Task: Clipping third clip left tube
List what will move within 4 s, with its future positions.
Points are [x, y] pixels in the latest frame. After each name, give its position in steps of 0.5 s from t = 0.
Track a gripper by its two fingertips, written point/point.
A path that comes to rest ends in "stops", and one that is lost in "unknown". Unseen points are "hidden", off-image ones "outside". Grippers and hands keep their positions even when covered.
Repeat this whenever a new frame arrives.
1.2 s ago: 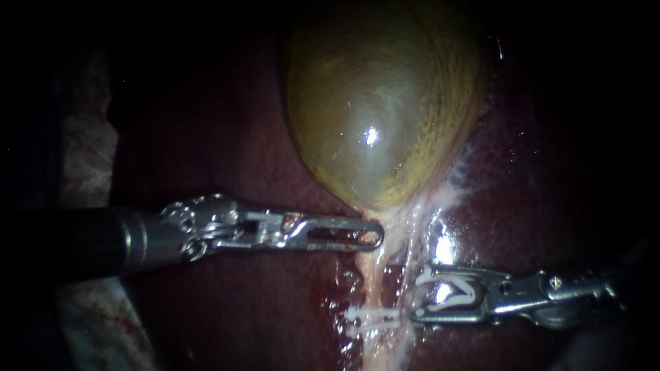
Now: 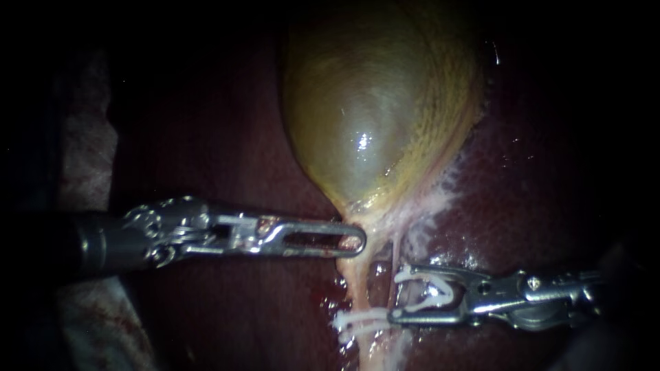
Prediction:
white surgical clip: [423, 293] [403, 287] [387, 289] [377, 293] [361, 295] [349, 295] [341, 291] [337, 292] [336, 289]
pale pink duct tube: [358, 292] [356, 294] [353, 294] [353, 294] [351, 294] [349, 294] [347, 294] stops
right gripper: [400, 270]/[389, 317] [381, 264]/[369, 311] [369, 267]/[355, 311] [363, 273]/[346, 316] [348, 275]/[332, 317] [334, 278]/[319, 314] [324, 277]/[312, 310] [318, 282]/[310, 303] [314, 280]/[310, 294]

